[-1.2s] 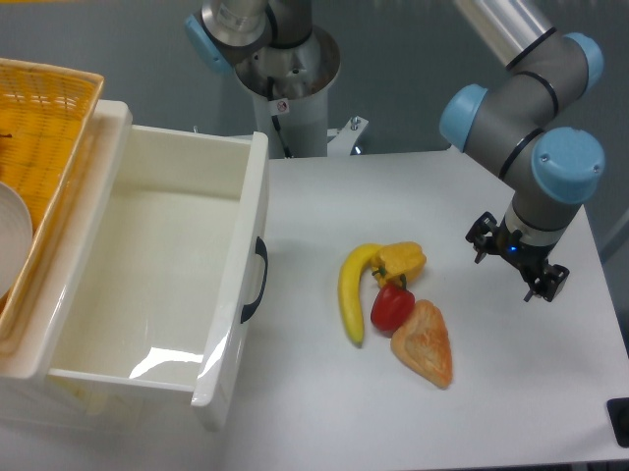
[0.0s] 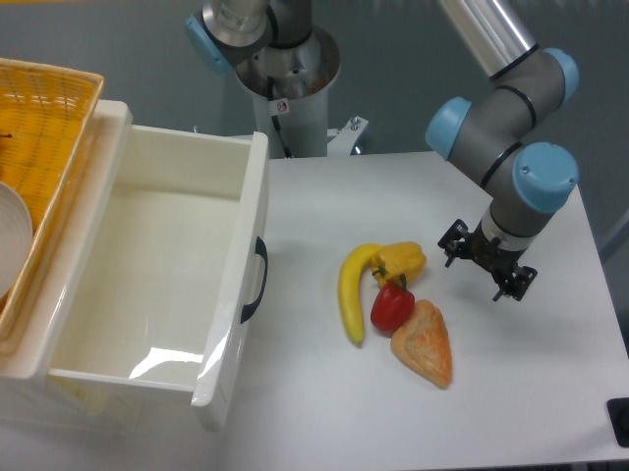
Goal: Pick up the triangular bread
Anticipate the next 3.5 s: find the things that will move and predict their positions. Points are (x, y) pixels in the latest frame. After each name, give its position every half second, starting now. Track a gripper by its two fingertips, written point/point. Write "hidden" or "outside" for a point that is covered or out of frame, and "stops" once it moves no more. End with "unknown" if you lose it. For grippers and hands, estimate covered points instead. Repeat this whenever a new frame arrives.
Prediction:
triangular bread: (425, 342) (425, 342) (425, 342) (428, 347) (434, 356) (454, 354) (473, 345) (488, 338)
gripper: (492, 292)/(449, 261) (492, 314)/(447, 285) (476, 329)/(435, 300) (465, 335)/(430, 311) (452, 329)/(450, 327) (466, 326)/(466, 326) (505, 316)/(505, 315) (516, 308)/(513, 306)

